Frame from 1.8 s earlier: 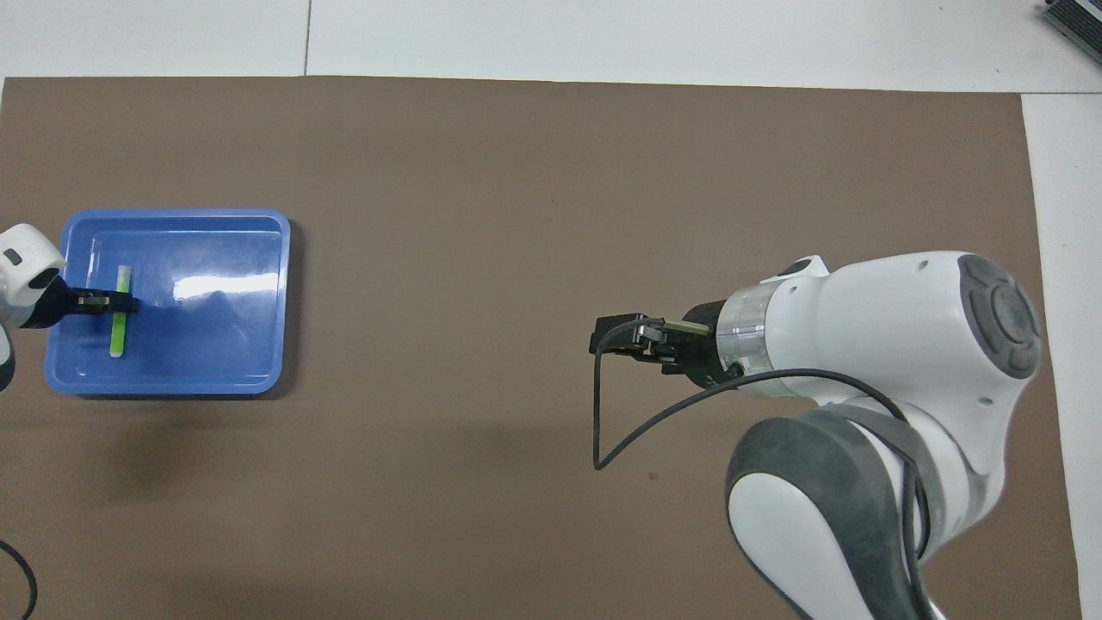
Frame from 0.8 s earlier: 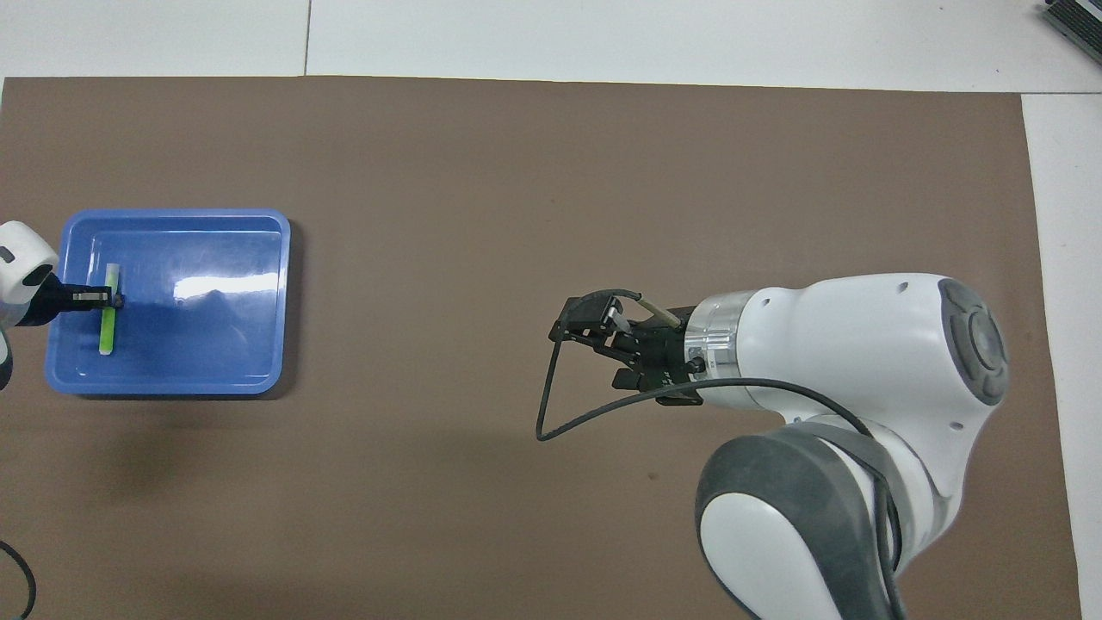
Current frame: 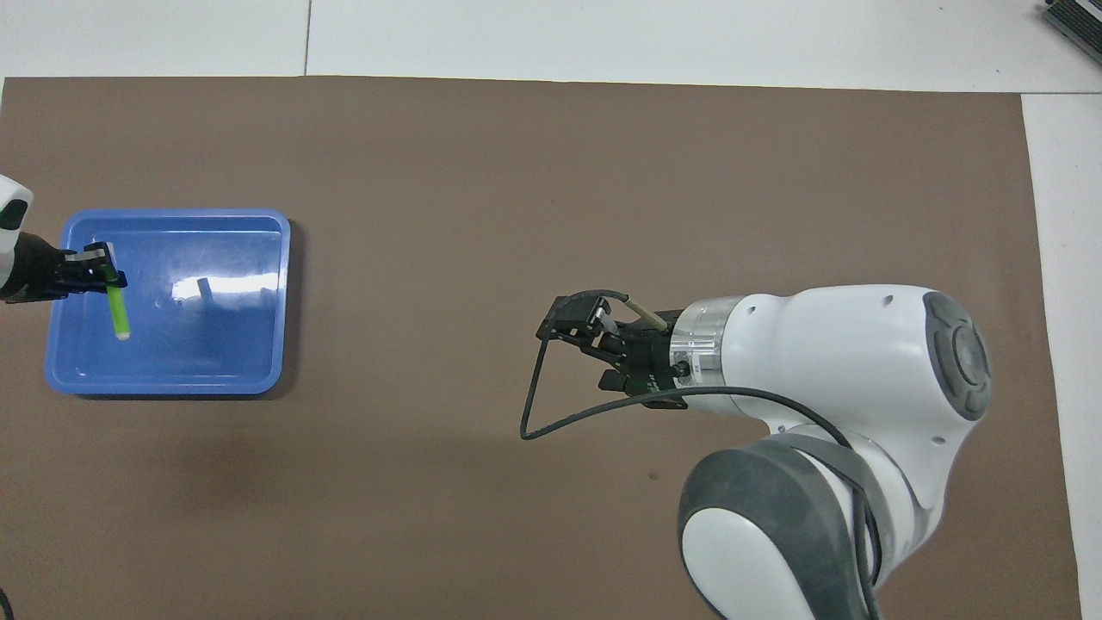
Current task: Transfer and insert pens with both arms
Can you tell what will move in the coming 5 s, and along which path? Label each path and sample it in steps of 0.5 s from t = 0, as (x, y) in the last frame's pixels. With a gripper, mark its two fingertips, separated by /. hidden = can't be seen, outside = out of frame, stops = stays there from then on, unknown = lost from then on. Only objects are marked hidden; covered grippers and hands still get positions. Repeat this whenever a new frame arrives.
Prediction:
green pen: (114, 293) (113, 289) (154, 284) (215, 279) (284, 304) (331, 337) (340, 348) (346, 354) stops
robot's left gripper: (117, 278)/(106, 283) (111, 271)/(101, 280) (144, 263)/(138, 277) (199, 263)/(197, 279) (270, 294)/(270, 310) (312, 332)/(312, 347) (320, 342)/(319, 358) (326, 344)/(326, 360) stops
robot's right gripper: (600, 378)/(544, 332) (600, 378)/(544, 331) (601, 378)/(544, 331) (601, 378)/(544, 331) (601, 378)/(545, 332) (581, 365)/(529, 312) (495, 379)/(447, 322) (445, 396)/(399, 334) (399, 382)/(361, 334) (384, 370)/(355, 333) (377, 365)/(356, 340)

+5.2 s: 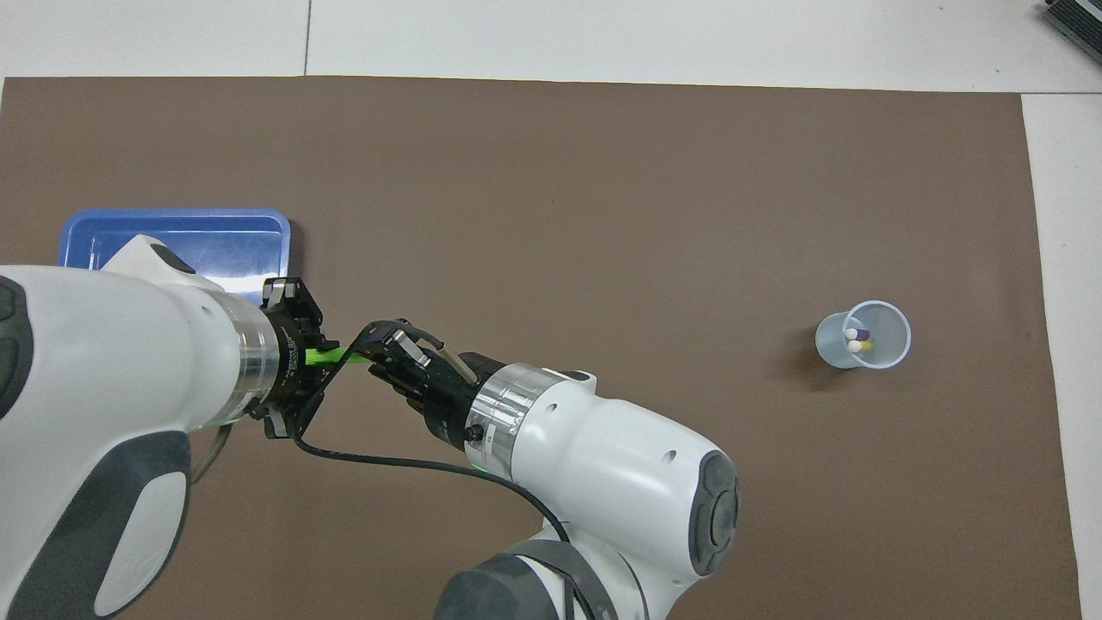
green pen: (348, 356) (346, 356) (347, 357) (369, 369) (532, 378) (700, 358) (863, 322) (887, 317) (880, 321) stops
robot's left gripper: (327, 346)/(328, 362) (326, 346)/(327, 362) (327, 341)/(327, 368) (322, 318)/(323, 394) (279, 301)/(255, 374) (174, 301)/(119, 351) (83, 320)/(17, 347) (64, 318)/outside (67, 316)/outside (93, 288)/(18, 304) (115, 266)/(39, 279)
robot's right gripper: (374, 363)/(358, 342) (368, 358)/(358, 345) (368, 358)/(358, 345) (400, 361)/(388, 351) (550, 358)/(536, 358) (746, 355)/(734, 364) (881, 312)/(874, 325) (892, 306)/(885, 319) (892, 307)/(876, 332) (939, 315)/(885, 367) (935, 337)/(871, 384)

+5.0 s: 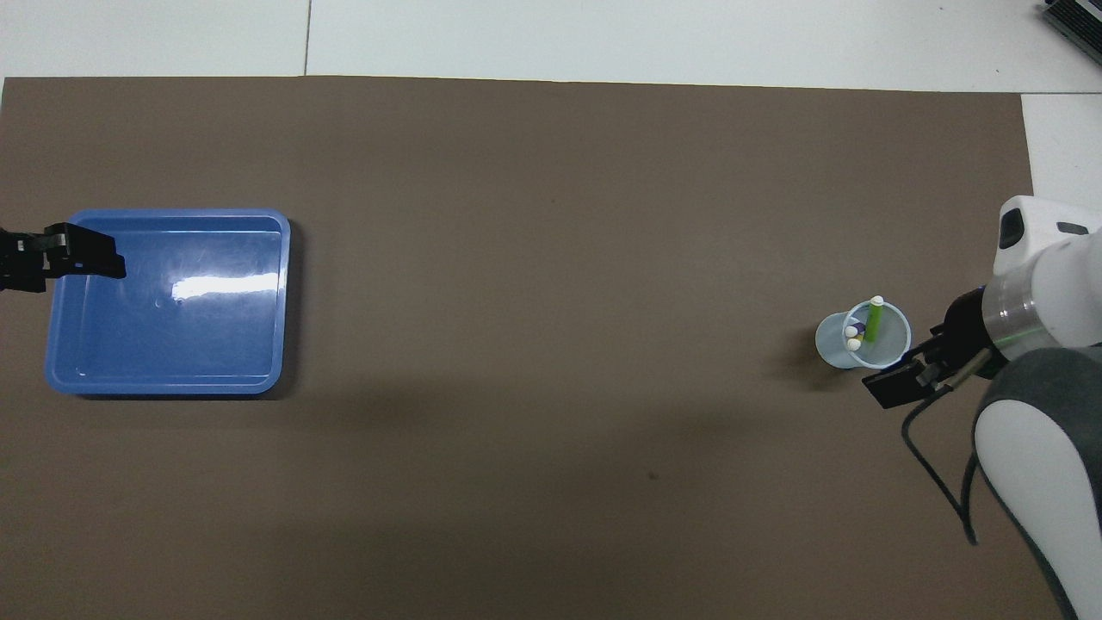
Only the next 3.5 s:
robot's right gripper: (935, 338)/(872, 385) (951, 336)/(873, 372) (942, 321)/(861, 348) (935, 320)/(854, 348) (947, 319)/(866, 344) (960, 318)/(877, 342) (970, 320)/(884, 336) (1020, 315)/(931, 324)

